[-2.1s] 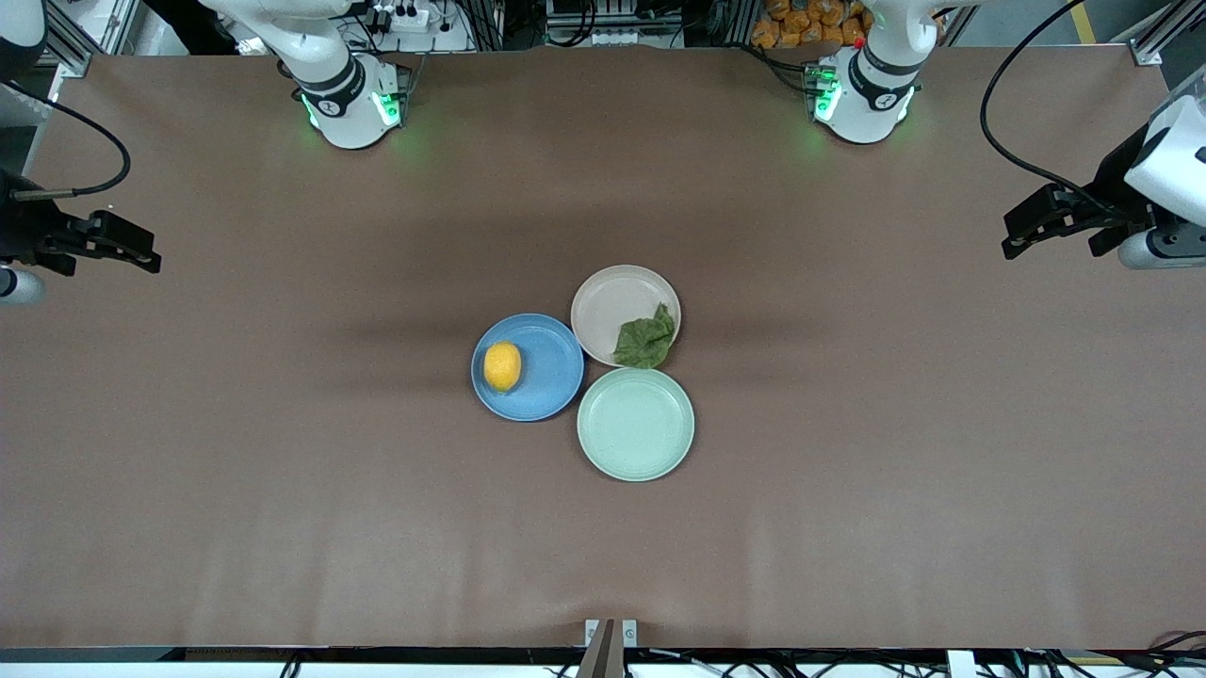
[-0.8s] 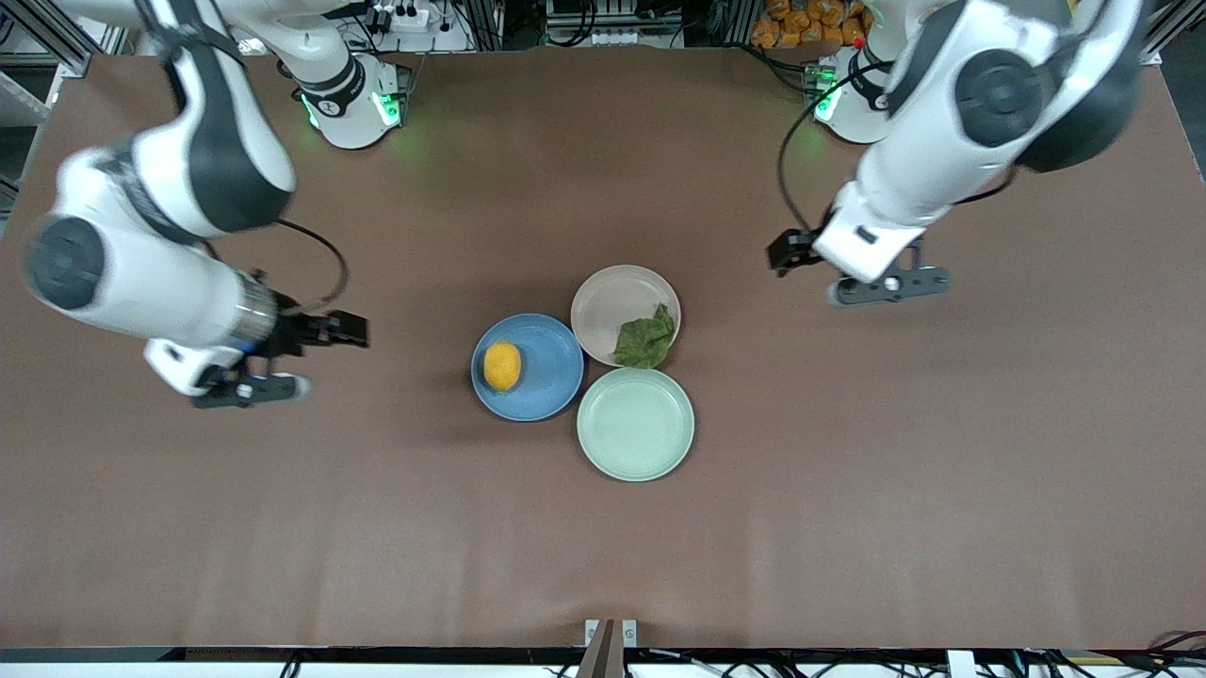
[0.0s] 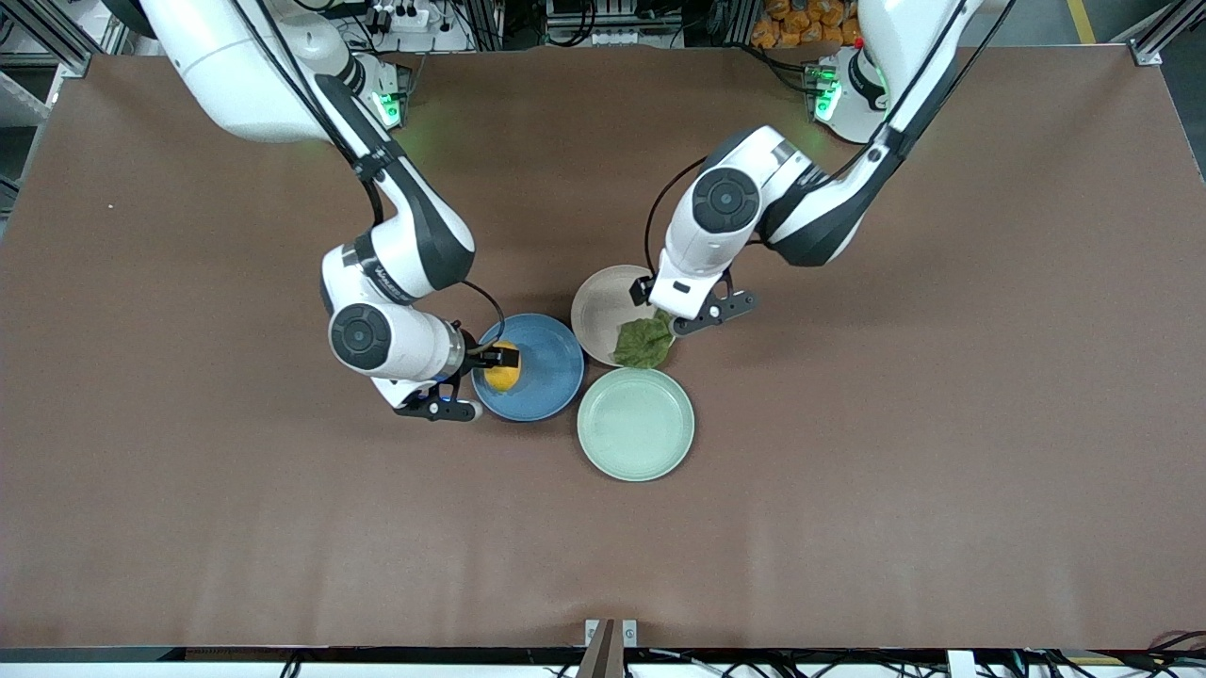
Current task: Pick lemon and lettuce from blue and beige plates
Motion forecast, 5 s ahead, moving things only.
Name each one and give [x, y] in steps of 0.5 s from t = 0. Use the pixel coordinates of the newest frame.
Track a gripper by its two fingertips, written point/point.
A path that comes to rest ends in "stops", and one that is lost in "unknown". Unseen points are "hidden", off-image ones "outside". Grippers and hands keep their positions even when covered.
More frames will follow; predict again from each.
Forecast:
yellow lemon: [501, 365] [501, 365] [501, 365] [501, 367] [483, 374] [413, 374] [368, 364] [323, 354] [311, 348] stops
green lettuce leaf: [644, 339] [644, 339] [644, 339] [644, 339] [643, 341] [661, 356] [726, 383] [792, 411] [844, 424] [829, 432] [826, 437]
robot's left gripper: [649, 299]/[698, 280] [625, 312]/[670, 293] [626, 339]/[669, 320] [626, 341]/[661, 325] [637, 338]/[643, 335] [646, 347]/[648, 347] [693, 359]/[695, 358] [777, 394]/[779, 393] [847, 409]/[849, 409] [831, 417]/[834, 417] [831, 431]/[861, 425]
robot's right gripper: [458, 357]/[508, 360] [467, 357]/[515, 362] [476, 358]/[524, 364] [483, 360]/[523, 364] [482, 370]/[513, 374] [364, 370]/[397, 372] [274, 351]/[305, 351] [287, 350]/[316, 349] [289, 348]/[320, 347] [253, 350]/[299, 348] [173, 350]/[228, 346]

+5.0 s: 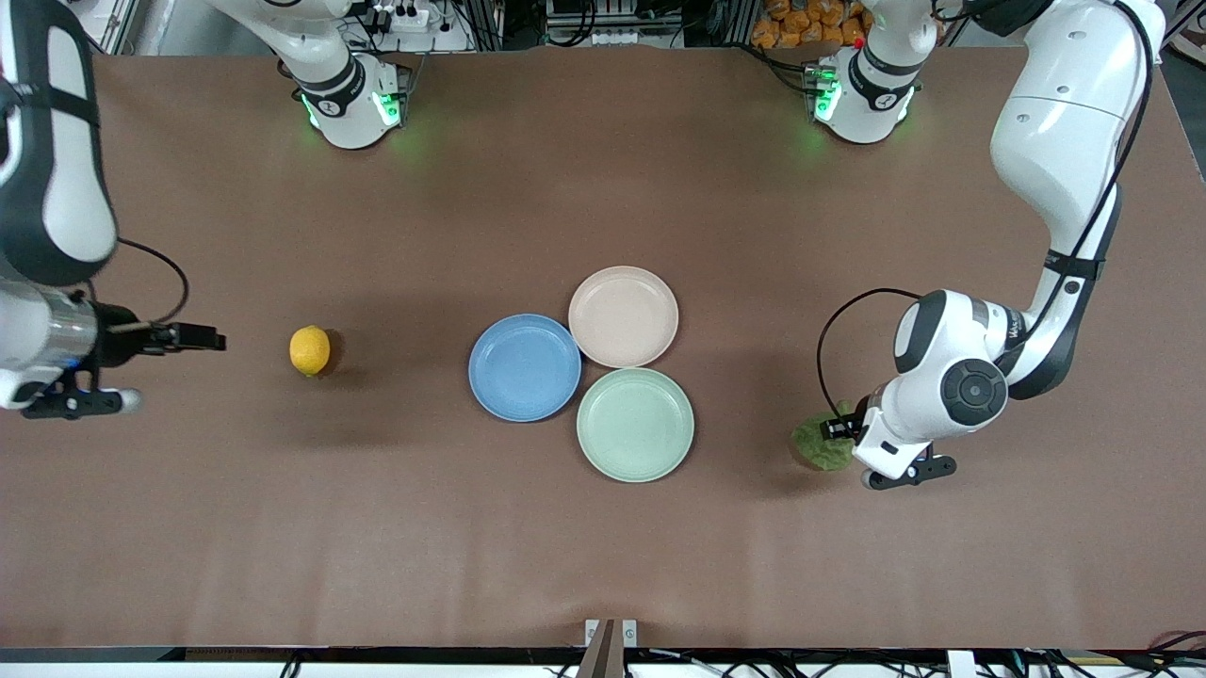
robot's left gripper: [831, 432]/[862, 425] [846, 453]/[899, 440] [873, 441]/[932, 426] [903, 401]/[969, 384] [917, 338]/[988, 321] [960, 312]/[1030, 296] [972, 292]/[1044, 278] [995, 286]/[1070, 273] stops
robot's right gripper: [167, 349]/[223, 344] [94, 315]/[164, 306] [55, 305]/[132, 296] [45, 279]/[128, 268] [60, 243]/[141, 231] [67, 235]/[147, 223] [76, 235]/[157, 222] [74, 235]/[154, 222] [73, 235]/[153, 222] [67, 238]/[149, 226] [60, 245]/[142, 234]

